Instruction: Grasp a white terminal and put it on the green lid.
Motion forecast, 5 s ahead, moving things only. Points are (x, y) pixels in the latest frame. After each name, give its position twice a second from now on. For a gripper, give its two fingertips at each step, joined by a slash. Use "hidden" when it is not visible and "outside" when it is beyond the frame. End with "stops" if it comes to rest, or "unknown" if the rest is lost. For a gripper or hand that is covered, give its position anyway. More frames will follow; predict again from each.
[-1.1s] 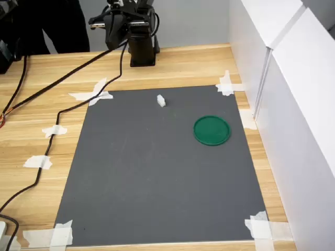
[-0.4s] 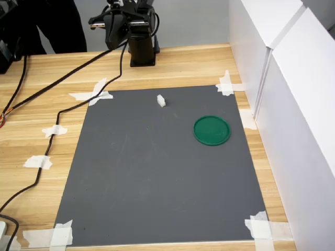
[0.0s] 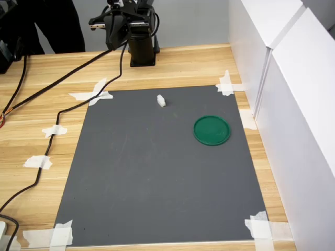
gripper: (113, 48)/(113, 48) (110, 46)/(110, 46) (106, 45)/(106, 45) (126, 58)/(126, 58) (133, 70)/(124, 72) (141, 74)/(120, 77) (164, 80)/(143, 85) (170, 90)/(151, 96) (169, 95)/(151, 100) (170, 100)/(151, 105) (163, 102)/(158, 103)

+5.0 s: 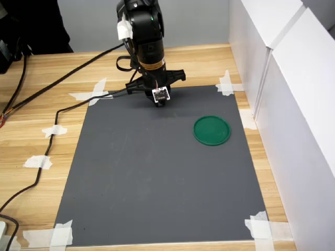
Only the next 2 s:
white terminal: (161, 101) (171, 106) (211, 121) (212, 125) (211, 125)
gripper: (163, 102)/(158, 103) (173, 108)/(169, 109) (211, 122)/(208, 124) (219, 122)/(208, 131) (215, 95)/(196, 105)

